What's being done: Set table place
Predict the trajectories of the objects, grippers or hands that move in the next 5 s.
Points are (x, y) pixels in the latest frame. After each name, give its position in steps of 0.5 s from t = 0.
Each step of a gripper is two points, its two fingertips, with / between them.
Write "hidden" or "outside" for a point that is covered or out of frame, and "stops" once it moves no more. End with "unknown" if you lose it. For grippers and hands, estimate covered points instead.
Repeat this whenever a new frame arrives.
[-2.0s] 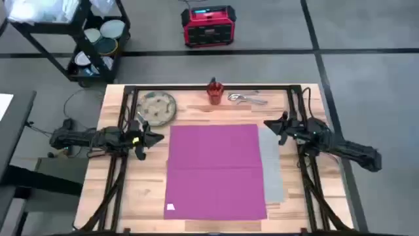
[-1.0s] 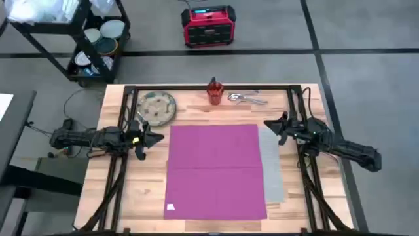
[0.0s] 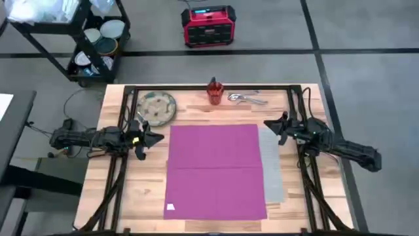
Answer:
left gripper: (164, 136)/(164, 137) (164, 130)/(164, 132) (164, 130)/(164, 132) (164, 138)/(164, 139) (164, 146)/(164, 147) (164, 146)/(164, 147) (164, 146)/(164, 147) (164, 146)/(164, 147) (164, 144)/(164, 145) (164, 142)/(164, 143) (164, 138)/(164, 139)

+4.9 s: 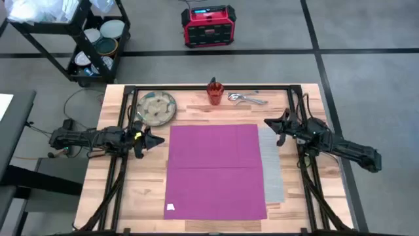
left gripper: (164, 140)/(164, 141) (164, 131)/(164, 133) (155, 119)/(155, 120) (156, 111)/(156, 113) (161, 117)/(159, 124) (167, 118)/(163, 127) (171, 120)/(166, 128) (172, 122)/(169, 129) (174, 124)/(170, 130) (176, 125)/(172, 132) (178, 126)/(174, 132)
right gripper: (264, 119)/(264, 121) (269, 111)/(269, 112) (275, 103)/(275, 104) (267, 101)/(267, 103) (253, 116)/(256, 122) (252, 121)/(256, 129) (251, 123)/(255, 130) (251, 124)/(254, 131) (251, 127)/(252, 130) stops

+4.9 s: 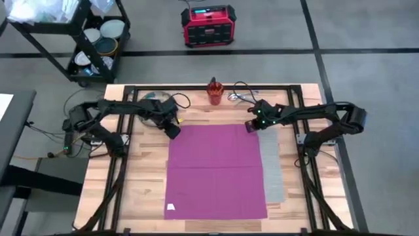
purple cloth napkin: (215, 172) (215, 172) (215, 172) (214, 171) (214, 173) (215, 176) (215, 180) (215, 187) (215, 191) stops
left gripper: (178, 126)/(174, 132) (179, 128)/(176, 131) (177, 129)/(176, 131) (172, 127)/(172, 128) (173, 131)/(172, 132) (175, 141)/(174, 143) (170, 149)/(170, 150) (164, 163)/(164, 165) (165, 180)/(164, 182) (168, 195)/(167, 196) (170, 203)/(169, 205)
right gripper: (251, 128)/(251, 130) (251, 128)/(251, 130) (251, 128)/(252, 130) (254, 126)/(255, 128) (254, 129)/(254, 130) (253, 136)/(254, 137) (255, 141)/(256, 142) (258, 152)/(259, 153) (256, 167)/(257, 168) (258, 178)/(258, 180) (259, 189)/(260, 191)

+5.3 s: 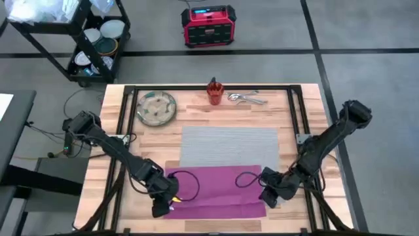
left gripper: (170, 205)/(169, 206) (164, 216)/(160, 219) (171, 208)/(165, 211) (179, 195)/(172, 200) (189, 172)/(182, 177) (188, 170)/(182, 177) (182, 170)/(176, 178) (176, 171)/(172, 179) (175, 174)/(172, 179) (176, 174)/(175, 176) (190, 165)/(189, 167)
right gripper: (259, 198)/(259, 199) (269, 216)/(270, 220) (260, 205)/(264, 211) (252, 192)/(257, 200) (247, 173)/(252, 181) (244, 159)/(248, 167) (246, 162)/(250, 170) (248, 165)/(252, 173) stops

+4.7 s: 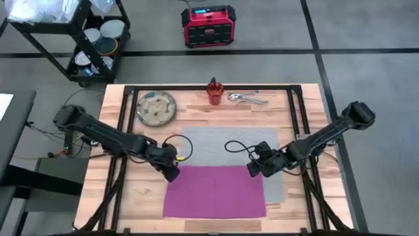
purple cloth napkin: (215, 192) (225, 190) (235, 191) (240, 192) stops
left gripper: (178, 171)/(177, 173) (198, 161)/(196, 163) (235, 168)/(233, 170) (256, 175)/(255, 176) (260, 171)/(257, 173) (249, 169)/(244, 172) (231, 175)/(227, 179) (221, 178)/(216, 181) (207, 174)/(202, 175) (188, 166)/(183, 167) (179, 163)/(173, 163)
right gripper: (249, 167)/(253, 175) (249, 165)/(253, 174) (251, 149)/(255, 156) (254, 146)/(258, 153) (255, 155)/(260, 160) (252, 165)/(258, 170) (247, 175)/(253, 180) (240, 188)/(246, 193) (232, 194)/(237, 199) (224, 193)/(229, 200) (221, 193)/(225, 201)

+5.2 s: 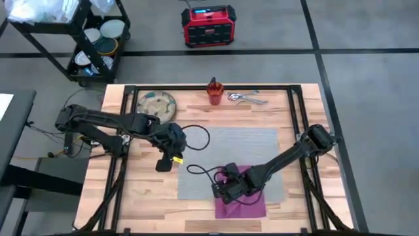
left gripper: (178, 163)/(173, 163) (178, 163)/(173, 163) (178, 163)/(173, 163) (178, 163)/(173, 163) (177, 163)/(172, 163) (177, 163)/(172, 163) (177, 164)/(172, 164) (177, 164)/(172, 164) (179, 165)/(174, 165) (187, 172)/(181, 172) (194, 180)/(189, 178)
right gripper: (221, 193)/(226, 202) (223, 194)/(227, 202) (224, 195)/(228, 203) (224, 195)/(228, 203) (223, 195)/(227, 202) (221, 197)/(224, 202) (219, 199)/(221, 203) (218, 201)/(220, 204) (221, 202)/(223, 205) (231, 205)/(233, 208) (242, 208)/(244, 210)

